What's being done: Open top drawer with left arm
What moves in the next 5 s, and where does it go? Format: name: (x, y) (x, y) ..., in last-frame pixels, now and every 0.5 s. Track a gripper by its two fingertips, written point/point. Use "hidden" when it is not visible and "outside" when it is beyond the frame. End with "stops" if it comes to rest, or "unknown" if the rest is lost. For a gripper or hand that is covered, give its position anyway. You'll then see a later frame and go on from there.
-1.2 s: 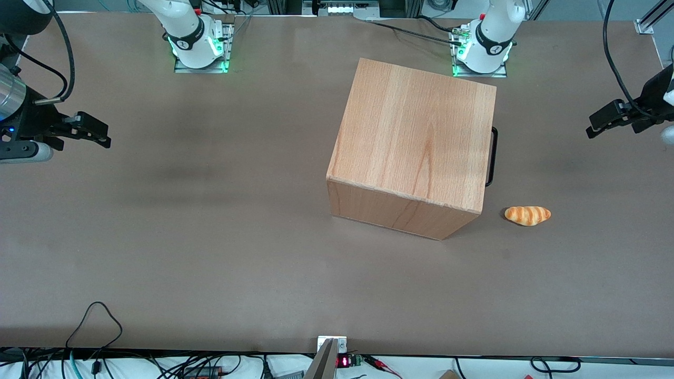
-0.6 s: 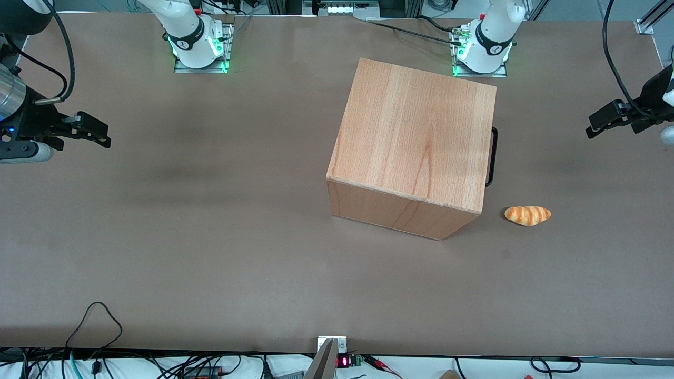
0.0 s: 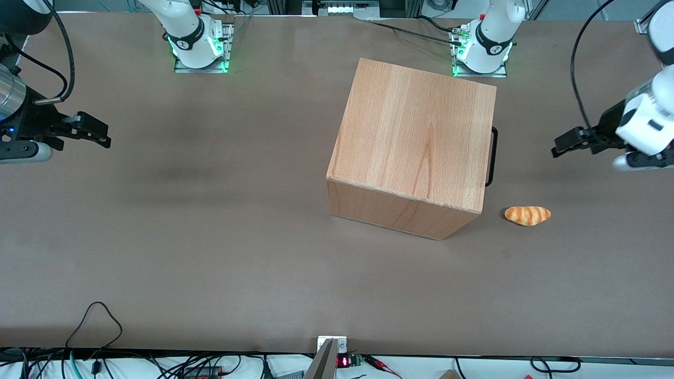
wooden top drawer with black handle: (433, 158) (433, 158) (433, 158) (433, 158) (433, 158) (433, 158) (439, 159) (455, 161) (473, 164) (495, 168) (513, 171)
right gripper: (553, 154)/(556, 141) (528, 154)/(531, 143) (504, 155)/(506, 145) (492, 157)/(494, 148) (490, 160)/(492, 152) (489, 164)/(491, 156) (493, 169)/(495, 160) (508, 173)/(510, 164) (528, 177)/(529, 168) (551, 182)/(552, 173) (573, 186)/(574, 176)

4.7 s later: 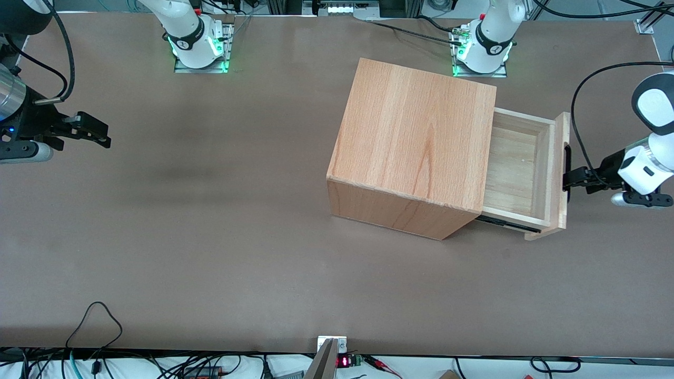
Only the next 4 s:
wooden top drawer with black handle: (506, 169) (521, 172) (531, 174) stops
right gripper: (563, 185)/(564, 176) (582, 186)/(583, 177) (593, 186)/(594, 177) (601, 180)/(603, 170) (611, 169)/(616, 158) (622, 158)/(629, 146) (625, 133)/(633, 118) (612, 106)/(620, 88) (600, 102)/(607, 84)

